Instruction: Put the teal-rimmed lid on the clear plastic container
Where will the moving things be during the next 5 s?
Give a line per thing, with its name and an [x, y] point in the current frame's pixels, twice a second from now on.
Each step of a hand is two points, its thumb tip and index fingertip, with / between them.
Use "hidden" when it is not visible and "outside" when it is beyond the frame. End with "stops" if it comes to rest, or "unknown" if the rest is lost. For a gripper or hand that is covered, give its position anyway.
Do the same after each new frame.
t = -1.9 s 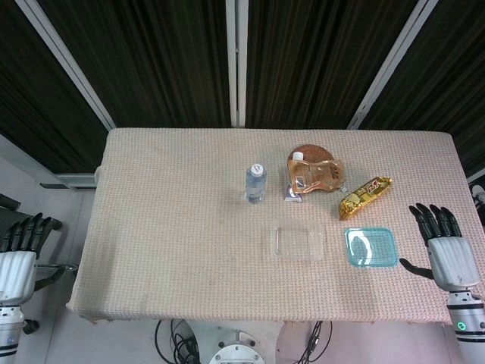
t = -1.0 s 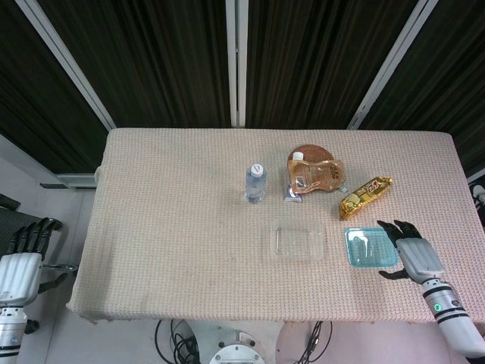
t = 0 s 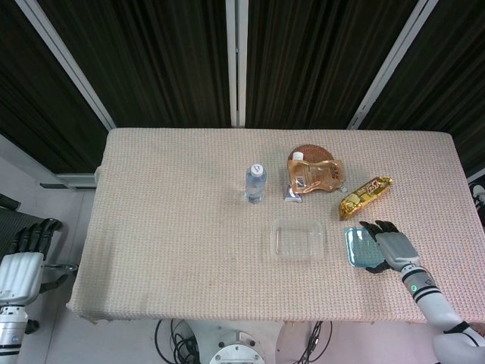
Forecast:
teal-rimmed plastic lid: [371, 247] [367, 242] [348, 239] [317, 242] [301, 239] [300, 236] [300, 236] [299, 238] stops
right robot hand: [366, 268]/[360, 221] [359, 264]/[355, 215] [340, 262]/[335, 211] [308, 264]/[304, 213] [291, 262]/[291, 211] [290, 258]/[292, 208] [290, 258]/[291, 209] [289, 259]/[290, 209] stops

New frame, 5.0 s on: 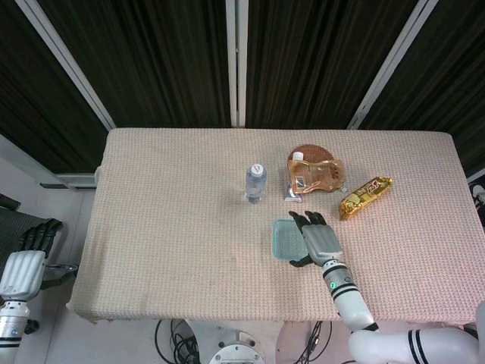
right robot hand: [289, 262]/[289, 212] [291, 266]/[287, 216] [290, 281]/[276, 231] [289, 290]/[271, 242] [290, 289]/[272, 240] [291, 273]/[276, 223] [290, 265]/[276, 216] [290, 266]/[276, 217] [304, 266]/[294, 216] [313, 266]/[305, 216] [334, 259]/[334, 207]

